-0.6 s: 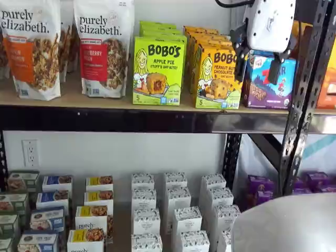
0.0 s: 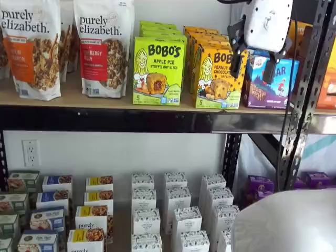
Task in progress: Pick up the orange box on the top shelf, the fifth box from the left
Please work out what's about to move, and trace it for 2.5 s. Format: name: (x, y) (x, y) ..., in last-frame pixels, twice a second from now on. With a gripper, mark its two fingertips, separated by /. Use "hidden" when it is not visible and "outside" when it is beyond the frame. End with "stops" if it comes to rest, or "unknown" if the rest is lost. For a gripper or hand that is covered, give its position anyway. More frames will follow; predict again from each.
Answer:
robot gripper: (234, 78)/(267, 83) (230, 65)/(262, 68) (225, 51)/(256, 55) (220, 43)/(250, 46) (216, 40)/(247, 42) (215, 37)/(245, 40)

